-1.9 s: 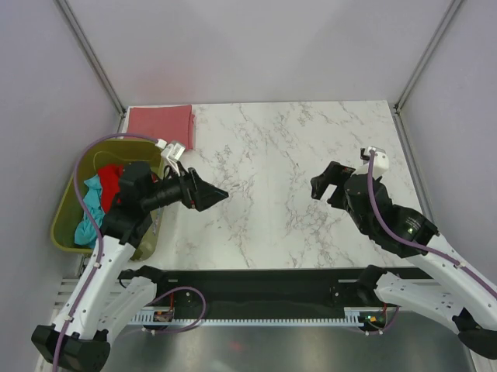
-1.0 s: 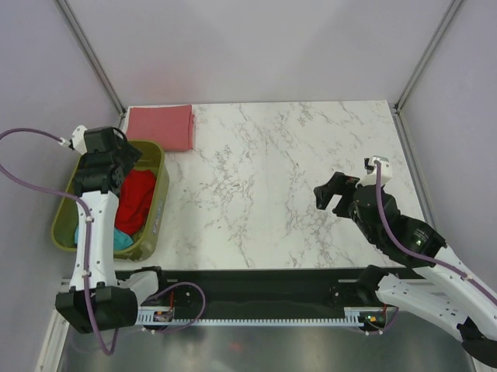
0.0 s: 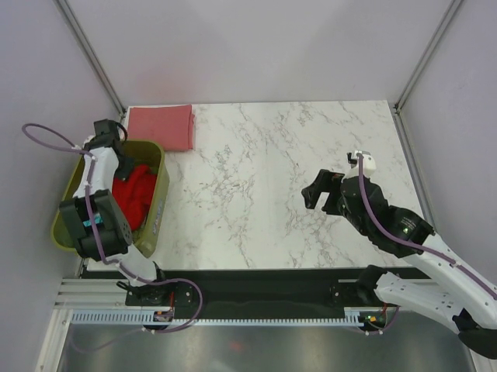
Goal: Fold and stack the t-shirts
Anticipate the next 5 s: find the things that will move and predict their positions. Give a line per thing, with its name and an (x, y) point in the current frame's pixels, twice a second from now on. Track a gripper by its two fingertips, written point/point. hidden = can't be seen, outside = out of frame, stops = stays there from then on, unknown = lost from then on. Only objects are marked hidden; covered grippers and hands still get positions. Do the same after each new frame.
red t-shirt: (128, 193) (164, 105) (304, 229) (308, 231) (310, 231) (309, 220) (305, 192) (301, 163) (299, 158) (300, 173) (303, 186)
robot's left gripper: (128, 176)/(128, 176) (174, 89)/(174, 89) (250, 202)/(262, 202) (250, 217)/(265, 216) (265, 215)/(279, 214) (266, 185)/(266, 185) (249, 154)/(249, 154) (242, 150)/(242, 150) (227, 134)/(227, 134) (238, 119)/(238, 119) (233, 170)/(233, 170)
robot's right gripper: (303, 191)/(330, 194) (301, 191)/(327, 193) (310, 194)/(335, 200) (318, 223)/(339, 233) (320, 233)/(335, 242) (337, 204)/(337, 204) (364, 151)/(364, 151) (375, 125)/(375, 125) (426, 114)/(426, 114) (390, 134)/(390, 134) (348, 156)/(348, 156)

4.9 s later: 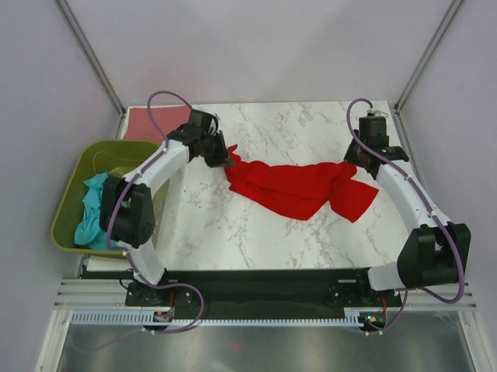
red t-shirt: (303, 185) (305, 193) (299, 196) (299, 196) (294, 195) (305, 183) (306, 181) (307, 181) (301, 180) (295, 179) (295, 181)
robot's left gripper: (234, 163)/(234, 163) (220, 198)/(220, 198) (215, 212)/(215, 212) (215, 213)/(215, 213) (222, 179)/(222, 179) (254, 120)/(265, 116) (243, 191)/(257, 190) (252, 190)/(253, 190) (249, 142)/(249, 142) (254, 161)/(257, 161) (229, 166)/(243, 166)
robot's right gripper: (351, 156)/(351, 156) (351, 157)/(361, 163) (374, 181)/(380, 188) (372, 183)/(377, 189) (381, 184)/(381, 184) (398, 163)/(398, 163) (387, 162)/(387, 162) (386, 164)/(386, 164) (407, 149)/(407, 149) (405, 151)/(405, 151) (400, 150)/(400, 150)

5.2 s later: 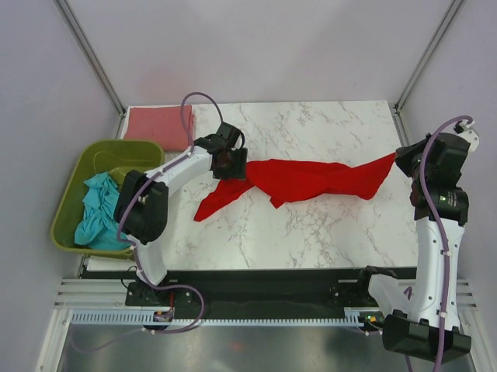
red t-shirt: (295, 181) (302, 175) (333, 186) (337, 197) (328, 200) (328, 200) (327, 199) (325, 198) (326, 200) stops
robot's left gripper: (229, 178)/(244, 179) (240, 175)/(240, 175) (237, 178)/(237, 178) (221, 172)/(228, 171) (244, 206)/(256, 206) (255, 204)/(262, 204) (269, 183)/(269, 183) (270, 182)/(270, 182) (254, 198)/(254, 198) (247, 210)/(256, 214) (242, 219)/(248, 218)
robot's right gripper: (400, 149)/(400, 149) (415, 134)/(415, 134) (473, 124)/(473, 124) (418, 138)/(418, 138) (413, 148)/(413, 148) (414, 149)/(414, 149) (417, 149)/(417, 149) (417, 150)/(417, 150) (414, 153)/(414, 153) stops

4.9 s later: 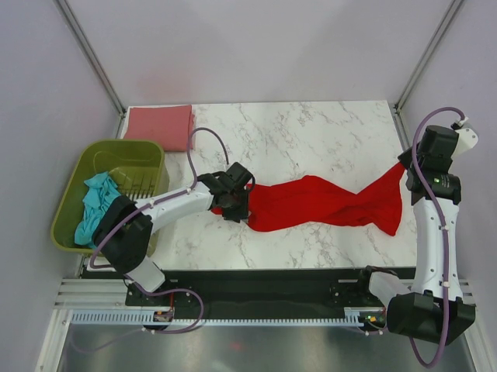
red t-shirt: (323, 202) (323, 202) (326, 201) (329, 198) (322, 192) (312, 183) (263, 166) (223, 156) (218, 173) (219, 174) (229, 172)
robot's left gripper: (241, 220)/(247, 220) (242, 220)/(249, 218) (244, 218)/(245, 218) (247, 172)/(247, 172) (196, 131)/(196, 131) (229, 94)/(229, 94) (218, 53)/(218, 53) (204, 115)/(204, 115) (207, 177)/(207, 177) stops
robot's right gripper: (411, 154)/(411, 154) (411, 154)/(411, 154) (412, 154)/(412, 154) (419, 136)/(419, 136) (482, 117)/(482, 117) (447, 79)/(447, 79) (451, 23)/(451, 23) (419, 103)/(420, 104) (288, 156)/(300, 159) (264, 155)/(276, 154) (287, 158)/(287, 158)

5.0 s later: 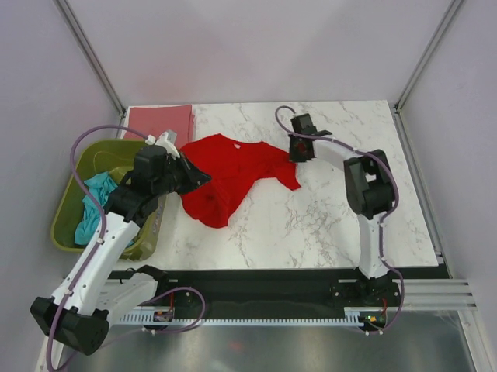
red t-shirt: (230, 172) (305, 173) (309, 175) (310, 176) (310, 176) (310, 176) (310, 175) (316, 170) (335, 168) (331, 231) (305, 221)
robot's left gripper: (210, 177)/(210, 177) (230, 187)/(230, 187) (230, 195)/(230, 195) (231, 195)/(231, 195) (231, 195)/(231, 195) (231, 195)/(231, 195) (231, 195)/(231, 195) (231, 141)/(231, 141) (192, 116)/(192, 116) (166, 141)/(166, 141) (195, 101)/(195, 101)
robot's right gripper: (295, 160)/(295, 160) (355, 193)/(363, 197) (342, 159)/(352, 164) (336, 154)/(342, 156) (339, 149)/(345, 151) (337, 154)/(342, 154) (340, 153)/(340, 153) (367, 110)/(367, 110) (478, 97)/(478, 97) outside (462, 57)/(462, 57)

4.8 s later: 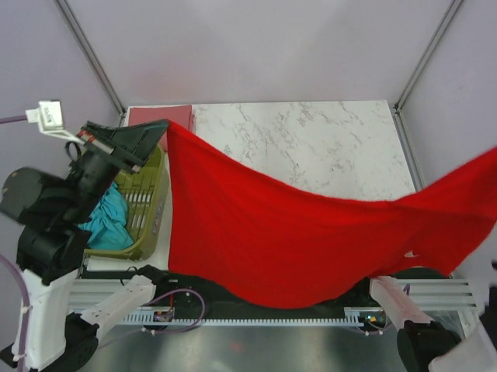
red t-shirt: (315, 229) (286, 206) (306, 145) (329, 154) (311, 227) (277, 205) (282, 191) (281, 186) (280, 183) (275, 180) (269, 178)
robot's left gripper: (169, 116)/(169, 116) (209, 124)/(209, 124) (203, 86)/(203, 86) (143, 95)/(143, 95) (154, 92)/(154, 92) (208, 101)/(208, 101) (215, 117)/(215, 117) (209, 107)/(209, 107) (209, 108)/(209, 108) (197, 99)/(197, 99) (190, 93)/(190, 93)
robot's right gripper: outside (363, 100)/(363, 100) (405, 42)/(405, 42) outside outside (368, 76)/(368, 76) (351, 99)/(351, 99) (353, 82)/(353, 82) (349, 85)/(349, 85) (338, 83)/(338, 83) (315, 93)/(315, 93)

